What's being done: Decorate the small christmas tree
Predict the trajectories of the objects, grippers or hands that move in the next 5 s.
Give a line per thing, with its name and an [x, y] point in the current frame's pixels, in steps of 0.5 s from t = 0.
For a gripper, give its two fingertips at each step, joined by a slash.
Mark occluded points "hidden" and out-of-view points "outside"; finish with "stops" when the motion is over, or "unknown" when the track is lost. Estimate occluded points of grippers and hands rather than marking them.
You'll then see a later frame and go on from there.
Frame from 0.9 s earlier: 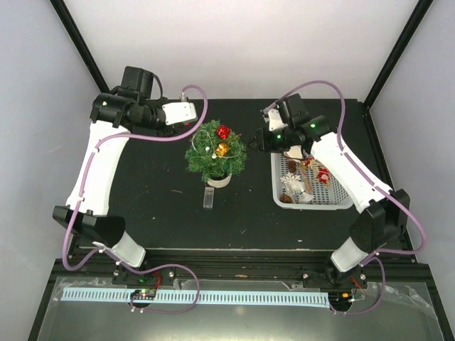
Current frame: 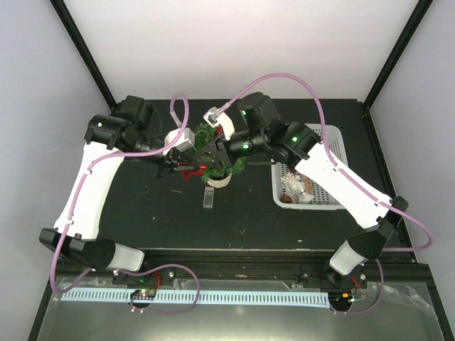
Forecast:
red star ornament: [191, 170] [194, 167] [198, 163] [200, 152] [201, 149] [200, 146] [195, 130] [188, 118] [192, 122] [200, 126] [207, 128]
robot's left gripper: [199, 166]/[199, 167] [201, 168]/[201, 169] [201, 166]/[201, 173] [193, 154]/[194, 164] [197, 150]/[194, 156] [195, 150]/[195, 150] [188, 128]/[188, 129] [183, 119]/[183, 119] [189, 123]/[189, 123] [196, 125]/[197, 125] [204, 130]/[204, 130]
robot's right gripper: [194, 160]/[202, 153] [199, 165]/[201, 164] [203, 162]/[203, 162] [215, 148]/[215, 148] [212, 147]/[212, 147] [210, 147]/[210, 147] [209, 142]/[212, 141] [221, 145]/[231, 143] [225, 146]/[235, 144] [227, 150]/[237, 148] [229, 152]/[238, 151]

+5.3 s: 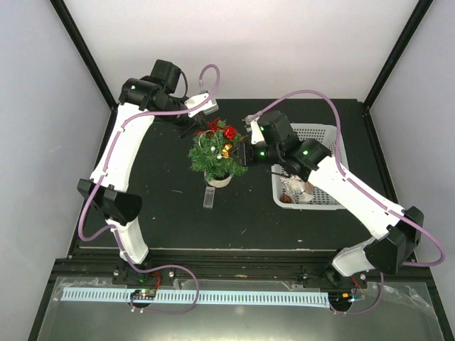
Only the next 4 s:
red star ornament: [211, 128] [208, 123] [206, 120] [208, 123] [211, 125] [187, 150] [152, 188] stops
robot's left gripper: [207, 128]/[207, 128] [204, 122]/[204, 122] [202, 121]/[202, 121] [206, 126]/[206, 126] [207, 131]/[207, 131] [204, 124]/[208, 134] [194, 118]/[199, 127] [170, 114]/[174, 120] [154, 154]/[157, 155]
robot's right gripper: [229, 153]/[239, 151] [229, 152]/[239, 151] [230, 152]/[239, 151] [230, 152]/[239, 151] [229, 150]/[239, 149] [230, 150]/[239, 149] [233, 149]/[242, 148] [260, 145]/[269, 146] [270, 163]/[281, 165]

